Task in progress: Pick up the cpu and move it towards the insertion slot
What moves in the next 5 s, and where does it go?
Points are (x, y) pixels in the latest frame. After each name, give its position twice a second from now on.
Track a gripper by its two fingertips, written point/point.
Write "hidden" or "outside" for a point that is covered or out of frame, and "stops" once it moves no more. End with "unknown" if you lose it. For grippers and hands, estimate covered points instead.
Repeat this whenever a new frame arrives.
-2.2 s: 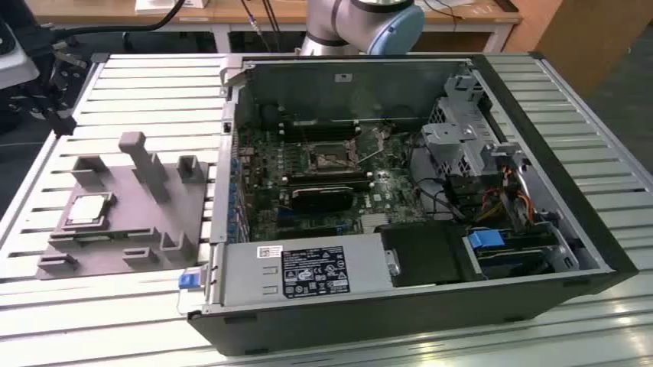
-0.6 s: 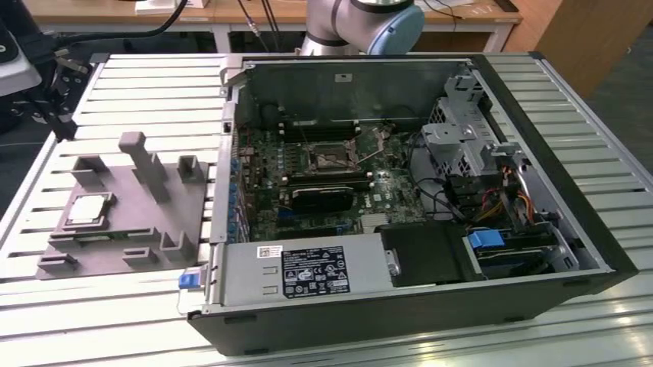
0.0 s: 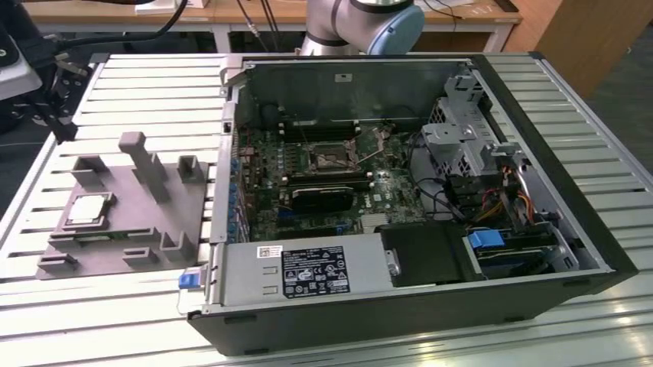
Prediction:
gripper: (71, 136)/(71, 136) (72, 138)/(72, 138) (74, 142)/(73, 142) (74, 147)/(74, 147) (74, 152)/(74, 152) (74, 156)/(74, 156) (75, 159)/(75, 159) (76, 162)/(76, 162) (78, 166)/(78, 166) (80, 170)/(80, 170) (81, 173)/(81, 173)

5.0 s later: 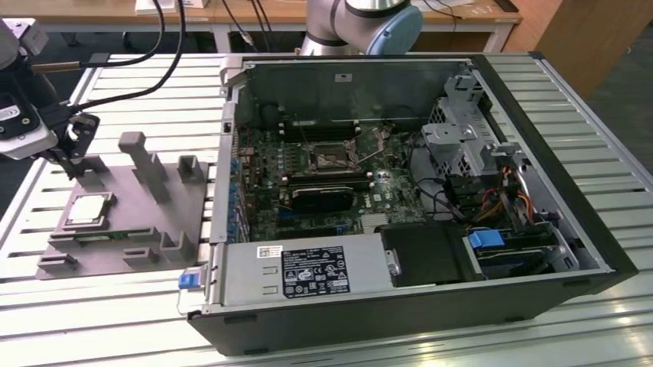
gripper: (81, 173)/(81, 173) (81, 175)/(81, 175) (82, 177)/(82, 177) (82, 180)/(82, 180) (82, 183)/(82, 183) (83, 187)/(83, 187) (83, 190)/(83, 190) (83, 193)/(83, 193) (83, 196)/(83, 196) (83, 200)/(83, 200) (85, 204)/(85, 204)

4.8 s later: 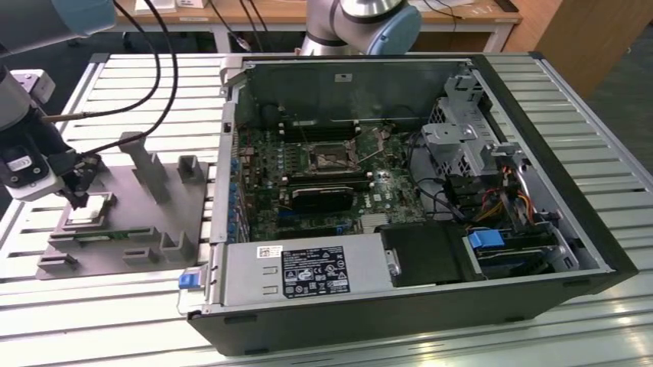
gripper: (84, 203)/(84, 203) (86, 206)/(86, 206) (87, 207)/(87, 207) (87, 207)/(86, 207) (93, 207)/(80, 208) (99, 206)/(73, 208) (102, 205)/(68, 208) (103, 205)/(69, 208) stops

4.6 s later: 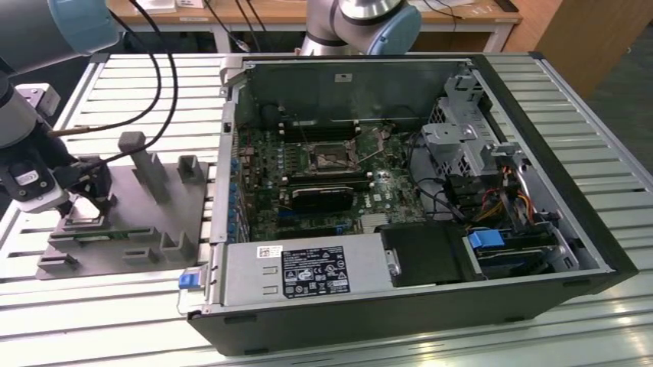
silver square CPU: (88, 208) (88, 208) (88, 208) (88, 208) (88, 208) (86, 207) (84, 205) (80, 201) (76, 197) (72, 194) (68, 189)
gripper: (105, 208)/(72, 210) (105, 209)/(72, 212) (105, 209)/(72, 212) (105, 209)/(73, 212) (104, 210)/(74, 212) (103, 208)/(73, 211) (101, 206)/(70, 208) (98, 203)/(67, 205) (95, 199)/(64, 202) (92, 195)/(60, 198) (88, 191)/(56, 194)

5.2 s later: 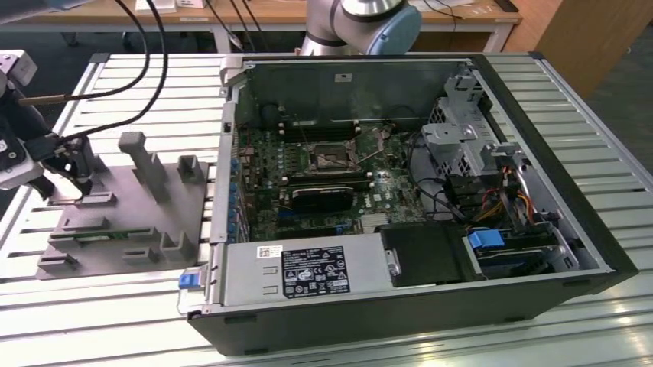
silver square CPU: (66, 188) (63, 184) (59, 180) (54, 175) (50, 171) (45, 167) (41, 162) (36, 157) (31, 152) (26, 147) (20, 141)
gripper: (87, 190)/(55, 192) (84, 186)/(51, 188) (80, 181)/(46, 184) (76, 176)/(42, 179) (72, 172)/(37, 174) (68, 167)/(32, 169) (63, 162)/(27, 164) (60, 157)/(23, 160) (55, 152)/(18, 155) (51, 148)/(13, 150) (47, 142)/(8, 145)

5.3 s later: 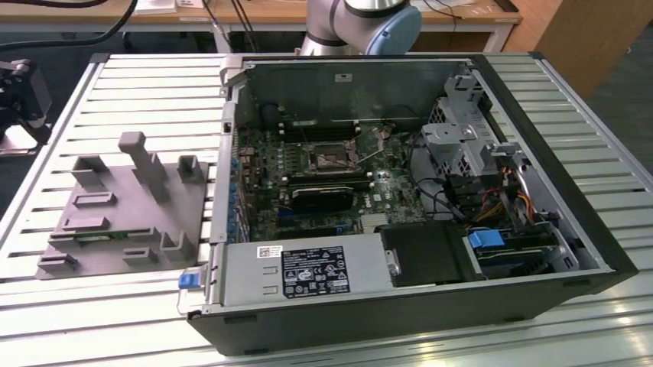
silver square CPU: (16, 138) (10, 131) (5, 124) (2, 118) (1, 112) (0, 107) (6, 106) (12, 106) (19, 105) (29, 105) (45, 104)
gripper: (44, 138)/(4, 141) (38, 132)/outside (32, 124)/outside (25, 115)/outside (18, 107)/outside (16, 105)/outside (18, 105)/outside (29, 104)/outside (43, 104)/(0, 106) (60, 103)/(17, 106) (74, 103)/(32, 105)

